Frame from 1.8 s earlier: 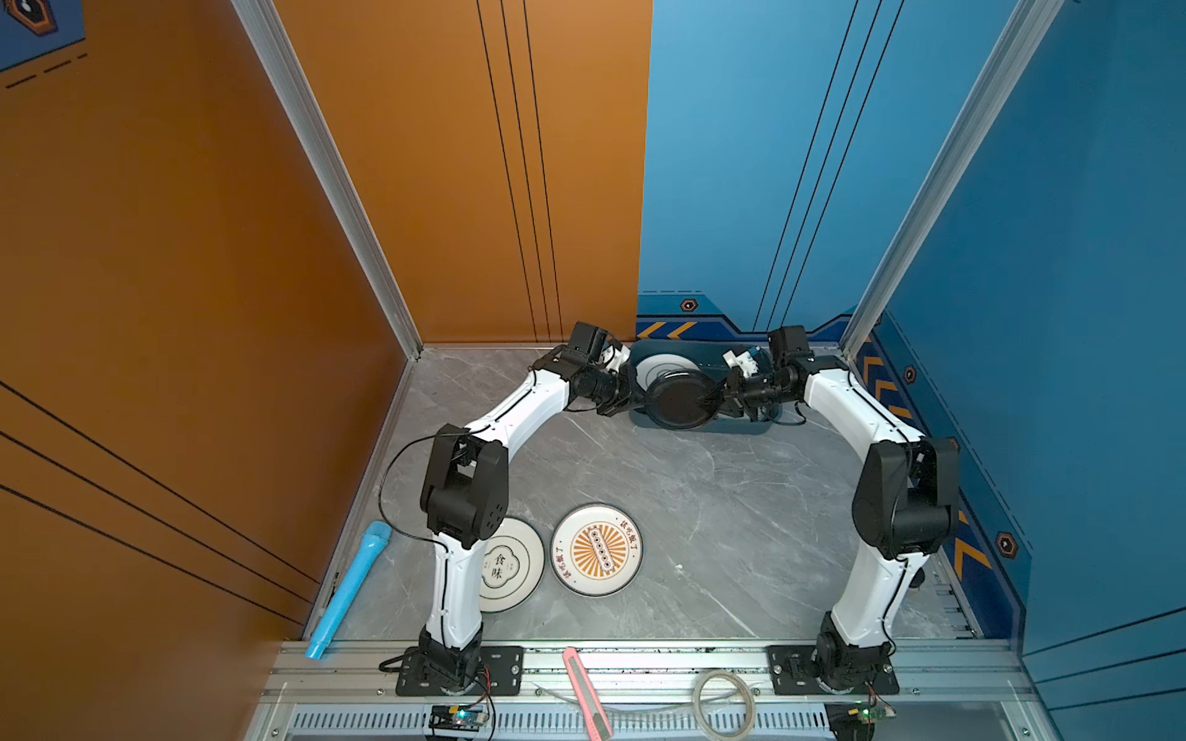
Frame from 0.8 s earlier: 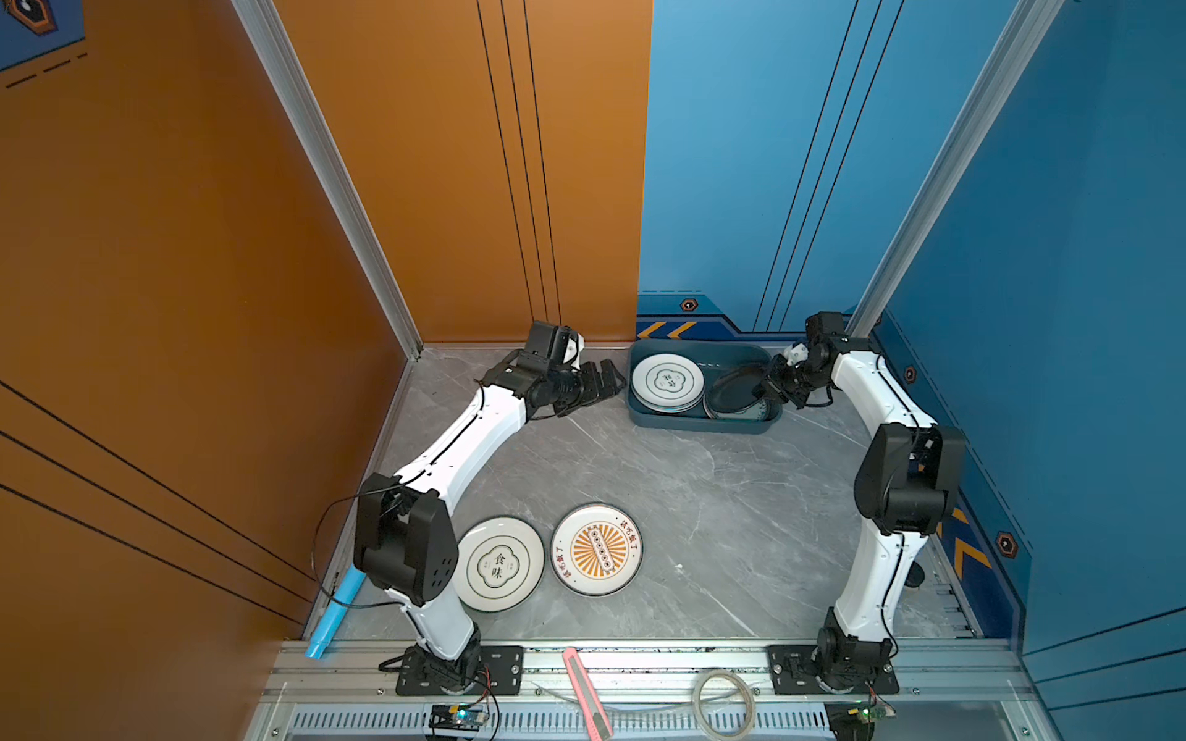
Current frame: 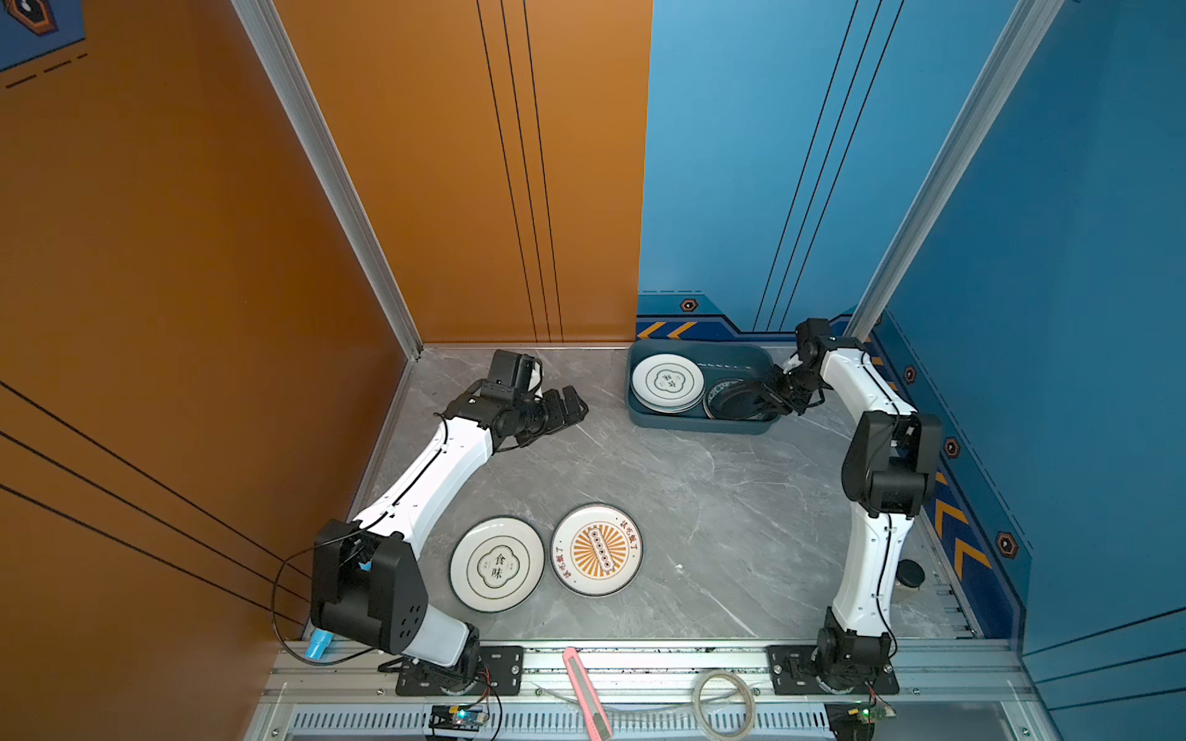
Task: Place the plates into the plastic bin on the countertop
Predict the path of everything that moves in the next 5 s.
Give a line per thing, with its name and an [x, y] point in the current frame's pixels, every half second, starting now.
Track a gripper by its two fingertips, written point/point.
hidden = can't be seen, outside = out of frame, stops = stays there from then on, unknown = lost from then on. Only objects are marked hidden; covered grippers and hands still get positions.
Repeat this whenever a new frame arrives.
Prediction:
orange sunburst plate: [597, 548] [597, 548] [597, 548] [597, 548] [597, 548] [597, 548] [596, 548] [593, 541] [608, 502] [630, 460] [637, 443]
robot's left gripper: [548, 427]/[586, 409] [548, 429]/[586, 411] [548, 431]/[586, 413] [542, 447]/[581, 429] [538, 458]/[576, 438] [539, 467]/[578, 446] [540, 470]/[579, 449] [540, 470]/[580, 451] [546, 474]/[585, 456] [571, 457]/[605, 439] [590, 444]/[613, 428]
robot's right gripper: [755, 402]/[764, 409] [764, 405]/[776, 414] [740, 390]/[759, 406] [654, 470]/[673, 479] [639, 506]/[655, 511] [629, 523]/[643, 527] [627, 530]/[634, 532] [624, 527]/[625, 528] [648, 492]/[649, 493] [672, 456]/[673, 457] [680, 432]/[681, 433]

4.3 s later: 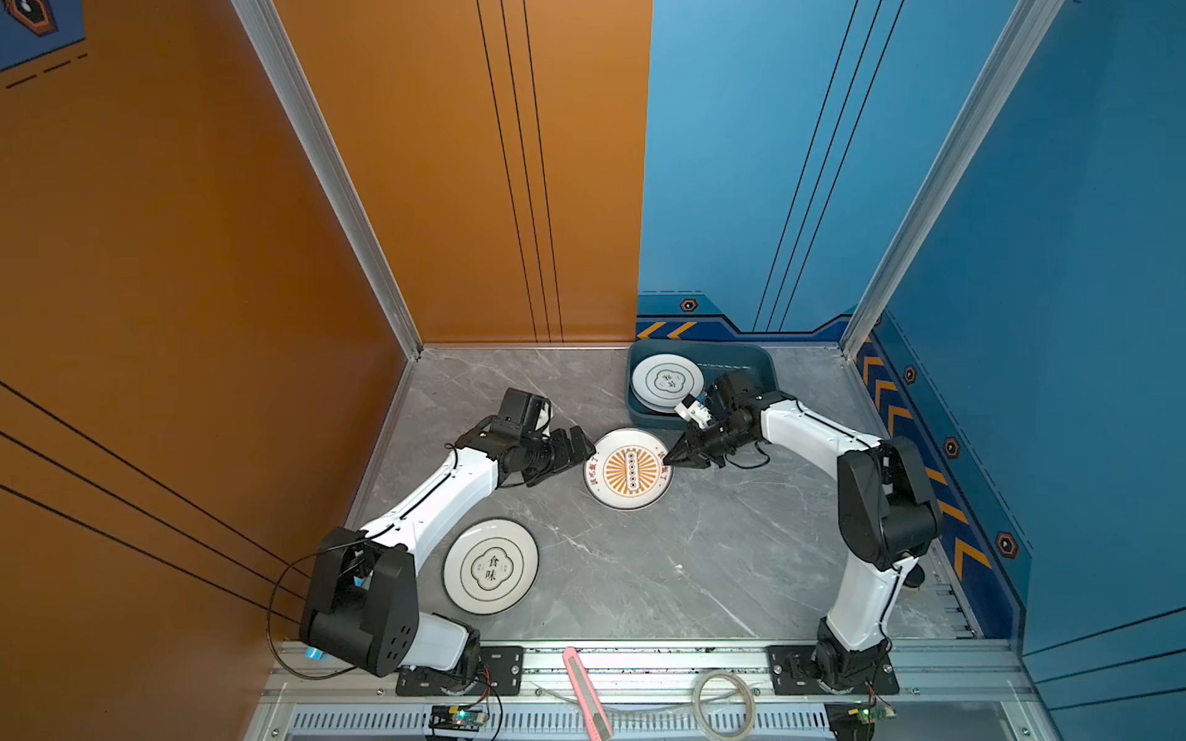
orange sunburst plate: [626, 469] [633, 451] [640, 433] [648, 418] [656, 405] [666, 393] [668, 388] [678, 374] stops
robot's left gripper: [558, 469]/[594, 451] [582, 448]/[611, 431] [603, 436]/[615, 426] [622, 417]/[626, 414] [631, 400]/[633, 398] [642, 387]/[643, 385] [649, 398]/[658, 387] [621, 411]/[648, 392] [577, 408]/[609, 390] [569, 415]/[602, 397] [569, 416]/[602, 398]
robot's right gripper: [665, 463]/[666, 464] [677, 447]/[678, 447] [680, 429]/[681, 431] [685, 422]/[686, 423] [685, 405]/[691, 413] [682, 394]/[685, 401] [678, 389]/[679, 391] [695, 377]/[696, 379] [703, 388]/[705, 390] [699, 379]/[703, 385] [698, 383]/[708, 395]

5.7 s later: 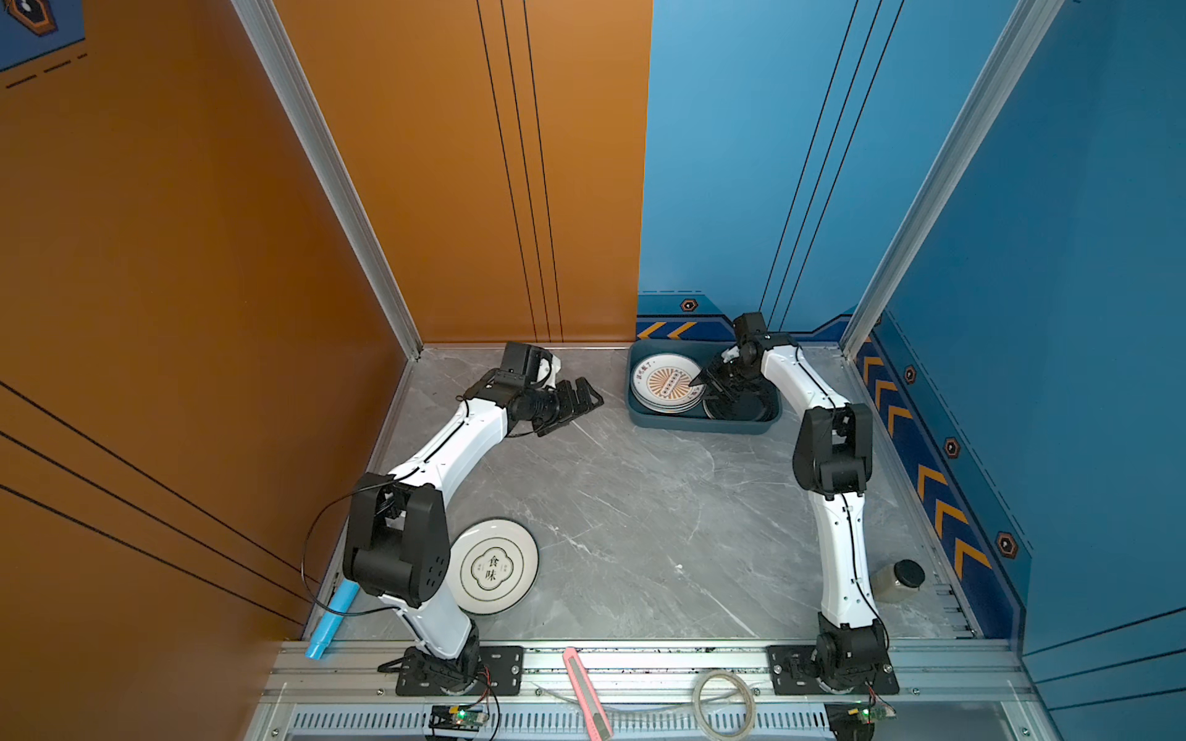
white plate with dark markings: [491, 565] [491, 565] [491, 565] [491, 565] [491, 565] [491, 565] [493, 559] [524, 514] [557, 471] [588, 436] [605, 415]
robot's left gripper: [568, 419]/[601, 401] [554, 417]/[587, 398] [506, 426]/[539, 401] [502, 457]/[535, 430] [500, 474]/[533, 446] [501, 478]/[534, 450] [501, 480]/[534, 452] [504, 481]/[536, 452] [508, 469]/[540, 441] [530, 440]/[558, 414] [568, 428]/[593, 405]
robot's right gripper: [691, 385]/[702, 397] [705, 381]/[718, 393] [625, 448]/[641, 454] [556, 516]/[571, 519] [540, 544]/[555, 546] [525, 553]/[538, 555] [528, 552]/[530, 552] [556, 516]/[557, 517] [592, 469]/[593, 470] [627, 443]/[628, 444] [640, 422]/[641, 423]

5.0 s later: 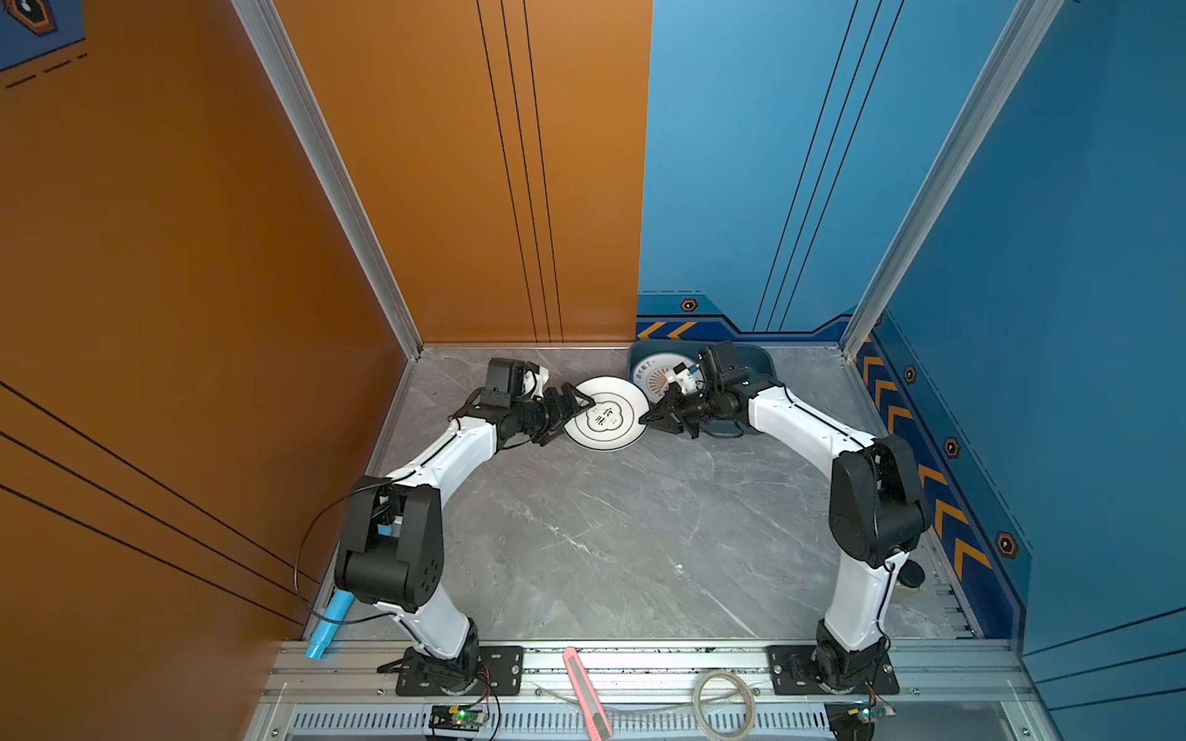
white plate with dark markings: [606, 413] [612, 398] [621, 389] [637, 383] [645, 379] [663, 379] [688, 384] [687, 387] [674, 385] stops
robot's left gripper: [571, 425]/[594, 403] [590, 401]/[597, 392] [603, 389]/[605, 387] [619, 380]/[620, 378] [627, 380]/[629, 377] [629, 403]/[648, 380] [597, 412]/[624, 392] [554, 430]/[582, 408] [540, 436]/[568, 413] [527, 435]/[555, 412] [489, 445]/[525, 424]
robot's right gripper: [640, 422]/[641, 423] [646, 410]/[646, 412] [650, 401]/[654, 408] [653, 384]/[657, 394] [654, 382]/[656, 386] [666, 378]/[667, 382] [699, 386]/[701, 389] [699, 387]/[701, 391] [689, 386]/[698, 397] [697, 393]/[711, 404] [737, 358]/[761, 369]

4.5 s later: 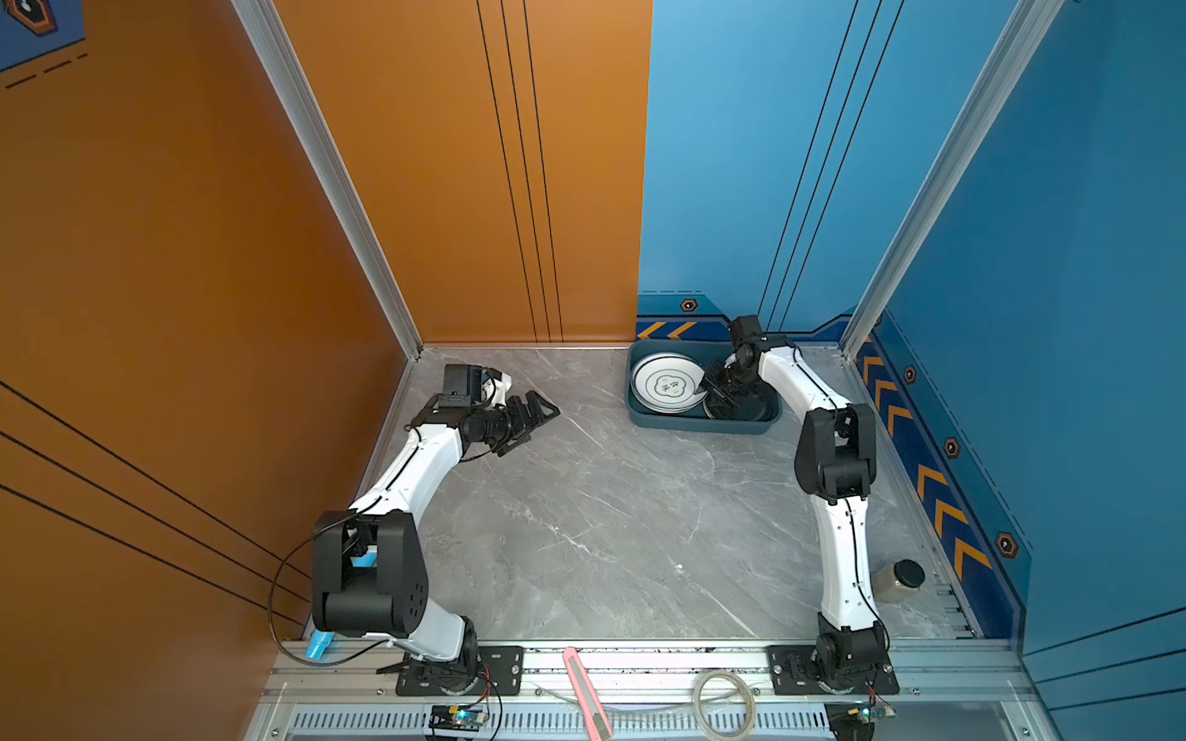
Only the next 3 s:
robot's left gripper: [529, 435]/[557, 412] [494, 442]/[529, 420] [440, 467]/[486, 451] [434, 476]/[480, 462] [437, 463]/[483, 449] [444, 459]/[488, 449] [464, 452]/[508, 449]
robot's right gripper: [696, 393]/[709, 404] [732, 362]/[755, 373] [781, 418]/[831, 431] [803, 463]/[850, 483] [785, 447]/[832, 459] stops

